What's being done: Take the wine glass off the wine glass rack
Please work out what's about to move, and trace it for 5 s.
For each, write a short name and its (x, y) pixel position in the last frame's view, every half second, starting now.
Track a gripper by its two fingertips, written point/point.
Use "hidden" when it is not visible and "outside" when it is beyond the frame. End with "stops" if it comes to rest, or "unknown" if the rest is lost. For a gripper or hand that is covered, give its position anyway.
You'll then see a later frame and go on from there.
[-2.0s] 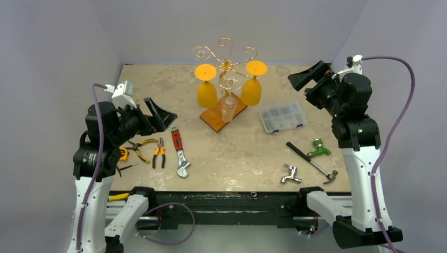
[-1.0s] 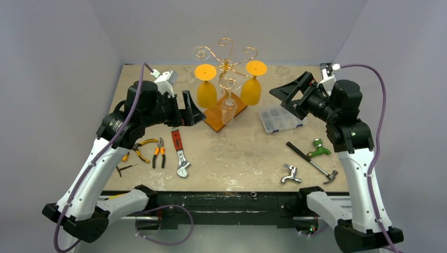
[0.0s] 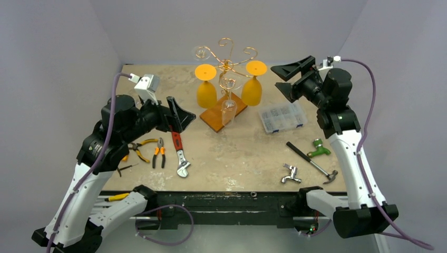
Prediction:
robot's right gripper: (273, 68)/(277, 83) (271, 62)/(273, 75) (270, 65)/(272, 74) (267, 65)/(268, 73) (264, 67)/(265, 73) (263, 67)/(264, 72) stops

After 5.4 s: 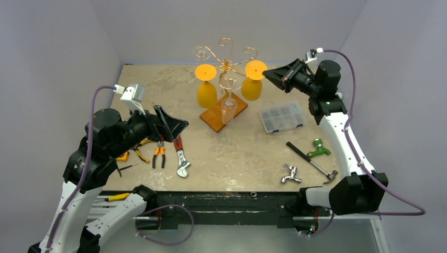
yellow wine glass: (254, 81) (253, 81) (248, 84) (246, 82) (244, 76) (243, 73) (243, 72) (244, 71) (248, 70) (257, 68) (265, 67)
robot's left gripper: (169, 118)/(188, 121) (165, 119)/(184, 123) (163, 118)/(183, 123) (162, 116)/(183, 121) (166, 109)/(188, 114) (170, 104)/(192, 108) (170, 103)/(192, 107) (169, 101)/(191, 106) (168, 100)/(190, 106) (167, 98)/(189, 103) (168, 95)/(190, 101)
robot's right gripper: (264, 73)/(264, 74) (264, 72)/(264, 73) (257, 75)/(257, 75) (254, 72)/(255, 73) (253, 66)/(253, 67) (252, 64)/(252, 64) (252, 62)/(252, 63) (252, 62)/(253, 62) (257, 60)/(257, 61) (266, 57)/(266, 58) (278, 56)/(278, 56)

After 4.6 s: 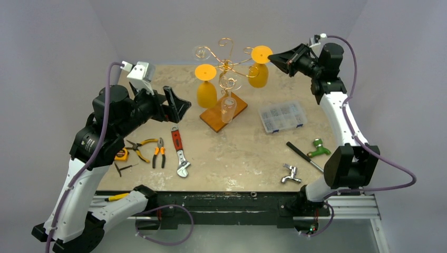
yellow wine glass: (259, 68) (267, 67) (270, 73) (271, 81) (272, 89) (272, 91) (270, 88) (269, 87) (267, 87) (264, 87) (260, 87)
robot's left gripper: (167, 97)/(190, 103) (168, 94)/(190, 101) (166, 95)/(188, 102) (164, 95)/(186, 103) (183, 94)/(200, 105) (204, 89)/(216, 97) (219, 84)/(228, 87) (236, 86)/(243, 87) (247, 86)/(253, 86) (257, 87)/(261, 86) (263, 89)/(265, 88)
robot's right gripper: (269, 57)/(269, 58) (278, 58)/(278, 59) (280, 64)/(280, 65) (280, 73)/(281, 74) (281, 80)/(281, 80) (281, 82)/(281, 83) (281, 81)/(281, 82) (280, 83)/(280, 83) (279, 82)/(279, 82) (275, 82)/(275, 82) (272, 82)/(272, 83)

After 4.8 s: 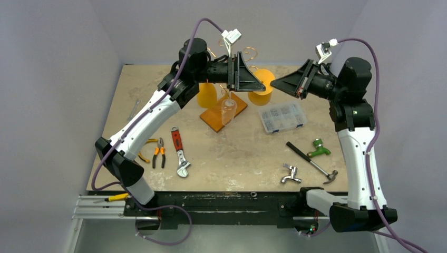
yellow wine glass: (261, 87) (260, 86) (260, 85) (261, 87) (260, 89) (260, 92) (267, 78) (275, 65) (284, 64) (292, 63) (295, 61)
robot's left gripper: (262, 89)/(265, 88) (264, 88)/(265, 88) (264, 89)/(264, 89) (264, 92)/(265, 92) (260, 95)/(261, 95) (259, 99)/(259, 100) (264, 95)/(264, 96) (268, 96)/(268, 98) (273, 103)/(273, 104) (279, 101)/(278, 102) (286, 100)/(285, 102)
robot's right gripper: (272, 82)/(272, 83) (272, 82)/(272, 82) (271, 83)/(272, 84) (275, 88)/(276, 89) (279, 89)/(284, 94) (287, 75)/(291, 84) (286, 70)/(288, 82) (285, 71)/(287, 83) (286, 71)/(287, 80) (286, 74)/(288, 80) (283, 80)/(285, 82)

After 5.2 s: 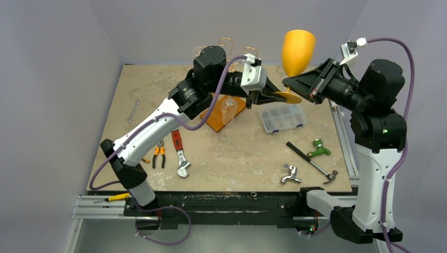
yellow wine glass: (297, 60) (291, 57) (297, 59) (304, 64) (307, 72) (300, 78) (292, 85) (279, 88) (263, 94) (252, 99) (246, 103)
robot's left gripper: (288, 98)/(287, 100) (291, 95)/(289, 113) (272, 99)/(271, 120) (240, 99)/(245, 122) (211, 101)/(223, 114) (200, 100)/(213, 108) (204, 82)/(218, 86) (214, 79)/(224, 82) (228, 82)/(236, 83) (230, 86)/(237, 87) (230, 91)/(235, 91)
robot's right gripper: (284, 81)/(285, 82) (283, 80)/(284, 81) (289, 80)/(290, 81) (290, 85)/(291, 86) (295, 94)/(297, 94) (293, 105)/(295, 104) (289, 104)/(291, 103) (273, 102)/(275, 100) (263, 112)/(265, 110) (257, 115)/(258, 113) (251, 119)/(252, 116)

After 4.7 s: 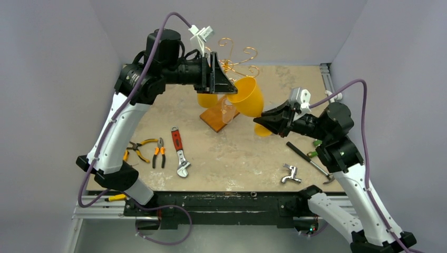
yellow wine glass: (249, 101) (243, 105) (240, 107) (237, 109) (233, 110) (230, 112) (228, 113) (226, 114) (221, 114) (210, 115) (202, 117)
robot's left gripper: (230, 90)/(237, 90) (228, 96)/(233, 96) (229, 101)/(233, 101) (228, 106)/(231, 107) (222, 112)/(228, 114) (221, 113)/(228, 115) (222, 114)/(222, 114) (221, 114)/(222, 114) (218, 116)/(219, 116) (204, 113)/(205, 113) (190, 114)/(191, 115)
robot's right gripper: (254, 117)/(255, 115) (250, 120)/(251, 117) (248, 122)/(249, 119) (244, 124)/(245, 121) (240, 125)/(240, 122) (239, 125)/(239, 122) (238, 125)/(239, 123) (237, 127)/(240, 118) (238, 129)/(244, 113) (236, 123)/(244, 112) (241, 115)/(252, 108)

